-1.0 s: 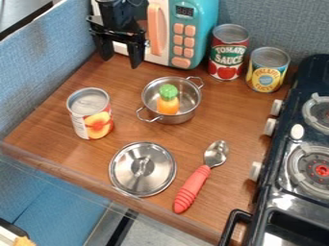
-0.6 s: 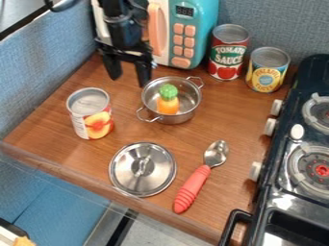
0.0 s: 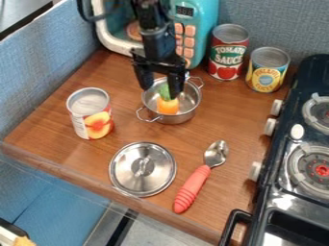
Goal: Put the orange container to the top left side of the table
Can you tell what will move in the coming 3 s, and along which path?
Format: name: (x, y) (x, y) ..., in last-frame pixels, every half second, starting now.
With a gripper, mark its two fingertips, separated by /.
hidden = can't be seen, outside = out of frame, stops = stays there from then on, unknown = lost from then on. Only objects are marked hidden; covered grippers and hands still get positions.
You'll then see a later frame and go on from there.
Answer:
orange container with green lid: (168, 101) (168, 101) (168, 101) (134, 55) (119, 64) (118, 70) (119, 73)
black robot gripper: (146, 90)/(174, 98) (150, 101)/(176, 109) (153, 101)/(172, 107) (121, 56)/(141, 61) (105, 65)/(124, 70) (100, 56)/(124, 61) (94, 42)/(122, 48)

